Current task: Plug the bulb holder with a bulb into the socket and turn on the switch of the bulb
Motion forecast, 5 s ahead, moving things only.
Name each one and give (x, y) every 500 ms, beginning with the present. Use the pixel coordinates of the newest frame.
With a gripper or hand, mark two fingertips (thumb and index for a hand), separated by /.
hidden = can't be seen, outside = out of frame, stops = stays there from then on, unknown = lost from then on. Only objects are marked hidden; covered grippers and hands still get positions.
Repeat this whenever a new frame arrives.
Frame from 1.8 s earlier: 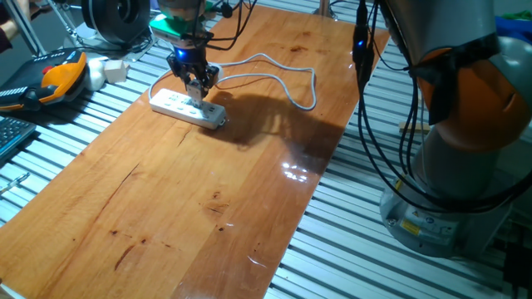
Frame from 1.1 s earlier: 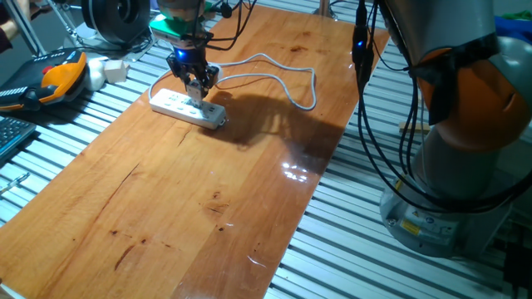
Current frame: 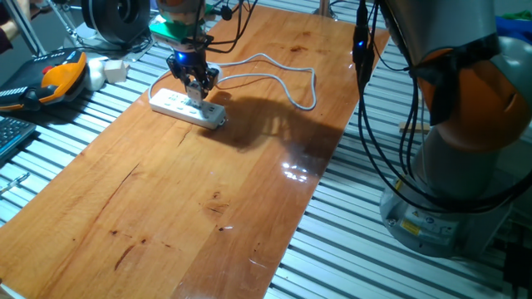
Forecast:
gripper: (189, 90)/(203, 95) (189, 91)/(203, 96) (190, 92)/(203, 97) (190, 94)/(204, 99) (191, 95)/(204, 100) (191, 95)/(204, 100) (191, 96)/(204, 101) (188, 94)/(207, 101) (183, 86)/(212, 97) (177, 83)/(206, 93) (173, 87)/(202, 96)

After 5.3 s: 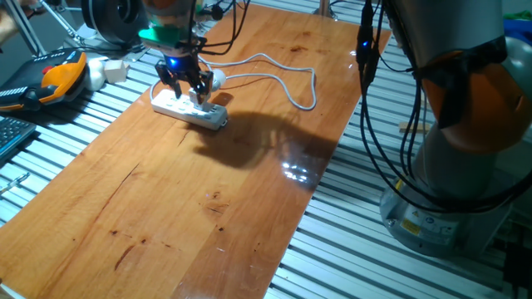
gripper: (180, 96)/(198, 101) (188, 103)/(194, 105) (192, 107)/(192, 107) (191, 108)/(191, 108) (190, 109)/(190, 109) (190, 110)/(190, 110) (190, 111)/(190, 111) (191, 112)/(191, 112) (191, 114)/(191, 114) (192, 114)/(192, 114) (189, 103)/(189, 103)

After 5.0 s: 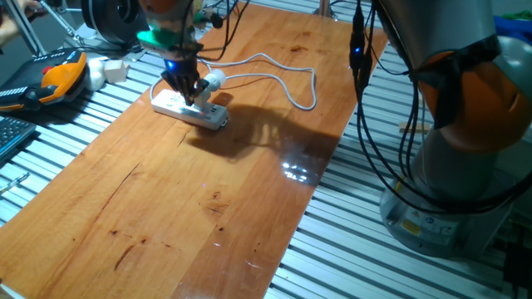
human hand: (29, 17)/(39, 10) (25, 13)/(34, 5) (23, 11)/(32, 4) (23, 11)/(32, 4) (24, 12)/(32, 5) (24, 12)/(32, 5) (24, 12)/(32, 5) (24, 12)/(32, 4) (22, 10)/(29, 3) (19, 9)/(27, 2) (16, 8)/(23, 2)
gripper: (189, 103)/(189, 103) (189, 90)/(189, 90) (190, 85)/(190, 85) (191, 85)/(191, 85) (191, 87)/(191, 87) (191, 89)/(191, 89) (191, 90)/(191, 90) (192, 91)/(192, 91) (190, 85)/(190, 85) (185, 91)/(185, 91) (184, 91)/(184, 91)

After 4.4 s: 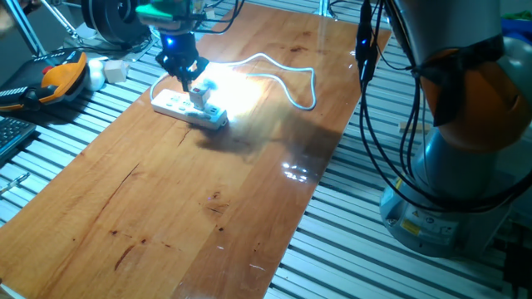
human hand: (20, 9)/(27, 2) (16, 9)/(24, 2) (13, 8)/(20, 2) stops

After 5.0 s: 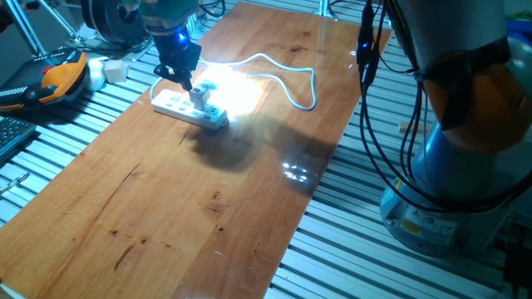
human hand: (11, 8)/(17, 2) (11, 9)/(18, 3) (12, 10)/(19, 3) (12, 10)/(19, 3) (12, 10)/(19, 3) (17, 13)/(24, 6) (29, 21)/(39, 14) stops
gripper: (187, 87)/(187, 87) (187, 87)/(187, 87) (195, 76)/(195, 76) (201, 67)/(201, 67) (199, 67)/(199, 67) (200, 67)/(200, 67) (200, 67)/(200, 67) (202, 64)/(202, 64) (213, 61)/(213, 61) (216, 64)/(216, 64) (216, 66)/(216, 66)

